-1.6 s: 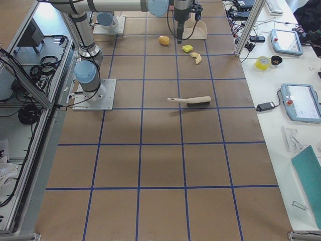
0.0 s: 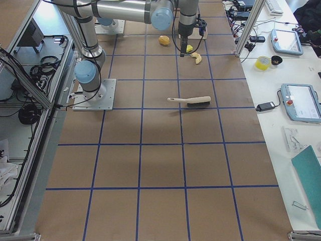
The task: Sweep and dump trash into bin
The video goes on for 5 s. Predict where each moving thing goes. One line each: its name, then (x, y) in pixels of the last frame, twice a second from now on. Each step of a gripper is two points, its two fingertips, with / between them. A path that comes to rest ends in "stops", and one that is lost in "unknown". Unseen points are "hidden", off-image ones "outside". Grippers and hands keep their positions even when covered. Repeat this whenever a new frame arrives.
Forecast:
cream hand brush with black bristles: (193, 101) (193, 101) (193, 101) (193, 101) (193, 101) (193, 101) (193, 100) (193, 99) (196, 96) (194, 84) (192, 71)
robot's left gripper: outside outside outside (190, 8)/(200, 9) (191, 11)/(201, 12) (190, 14)/(200, 14) (192, 15)/(197, 16) (195, 13)/(199, 12) (193, 15)/(197, 15) (189, 15)/(193, 15) (190, 17)/(194, 17)
robot's right gripper: (182, 45)/(182, 56) (177, 71)/(179, 83) (174, 84)/(179, 94) (173, 91)/(178, 102) (171, 96)/(174, 105) (170, 97)/(173, 106) (170, 99)/(172, 105) (170, 100)/(171, 103) (173, 96)/(174, 100) (173, 82)/(173, 85) (171, 66)/(170, 68)

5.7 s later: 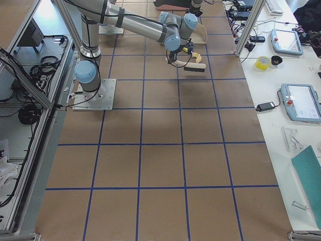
cream hand brush with black bristles: (190, 66) (190, 58) (191, 49) (193, 43) (195, 39) (194, 46) (191, 47) (192, 45) (194, 43) (196, 41) (194, 48)
yellow sponge: (187, 48) (187, 46) (186, 43) hidden hidden hidden (193, 41) (194, 39) (195, 38) stops
pale curved croissant: (197, 57) (195, 51) (194, 45) hidden hidden (195, 39) (195, 39) (195, 38) (195, 36) stops
robot's right gripper: (169, 60)/(169, 63) (171, 55)/(171, 58) (171, 48)/(172, 51) (172, 37)/(172, 40) (176, 29)/(175, 33) (177, 38)/(176, 41) (171, 41)/(170, 44) (172, 34)/(171, 37) (176, 29)/(175, 32) (177, 33)/(176, 36) (174, 41)/(173, 44)

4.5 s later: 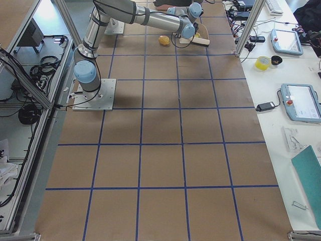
cream hand brush with black bristles: (196, 41) (193, 48) (182, 51) (173, 51) (168, 48) (164, 44) (165, 40) (170, 37) (175, 38) (180, 47) (190, 66)
beige dustpan: (195, 32) (195, 32) (187, 28) (180, 26) (174, 27) (168, 27) (167, 27) (167, 25) (171, 22) (179, 15) hidden
yellow sponge: (196, 36) (195, 37) (188, 33) (180, 31) (175, 32) (169, 32) (167, 31) (168, 29) (173, 25) (183, 18) hidden
pale curved croissant: (195, 35) (194, 35) (187, 31) (180, 29) (174, 29) (169, 30) hidden hidden hidden (183, 16) hidden
orange bread roll: (164, 40) (164, 40) (164, 40) (164, 40) (164, 39) (164, 39) (166, 36) (170, 32) (176, 27) (184, 20) hidden
robot's left gripper: (192, 18)/(195, 18) (191, 19)/(195, 19) (187, 15)/(191, 16) (177, 12)/(181, 13) (166, 15)/(170, 15) (162, 16)/(165, 16) (162, 16)/(165, 16) (162, 16)/(166, 15) (165, 14)/(168, 14) (172, 5)/(175, 5) outside
robot's right gripper: (177, 33)/(176, 36) (173, 41)/(173, 44) (161, 45)/(160, 47) (148, 45)/(147, 47) (139, 44)/(138, 47) (140, 39)/(139, 42) (150, 28)/(149, 31) (152, 26)/(152, 29) (154, 34)/(154, 37) (158, 47)/(158, 49) (167, 64)/(168, 67)

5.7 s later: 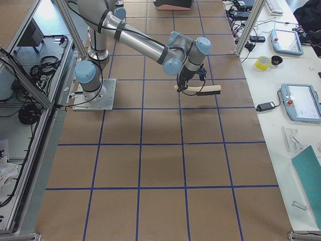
cream hand brush with black bristles: (203, 90) (201, 97) (200, 102) stops
robot's left gripper: outside outside outside outside outside outside outside outside (190, 3)/(193, 3) (193, 15)/(196, 15) (193, 17)/(197, 17)
robot's right gripper: (178, 88)/(178, 91) (177, 98)/(178, 101) (177, 100)/(177, 103) (176, 100)/(177, 104) (177, 96)/(179, 105) (180, 78)/(182, 89) (177, 53)/(177, 64) (178, 33)/(177, 44) (178, 27)/(176, 37) (180, 28)/(178, 38) (182, 28)/(180, 38)

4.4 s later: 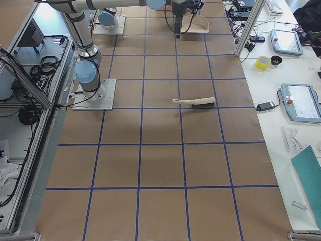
beige dustpan: (195, 23) (194, 26) (193, 29) stops
robot's left gripper: (192, 13)/(196, 13) (193, 17)/(197, 17) (192, 18)/(195, 19) (192, 18)/(195, 18) (192, 17)/(195, 17) (192, 17)/(196, 17) (192, 15)/(196, 15) (188, 8)/(194, 10) outside outside outside

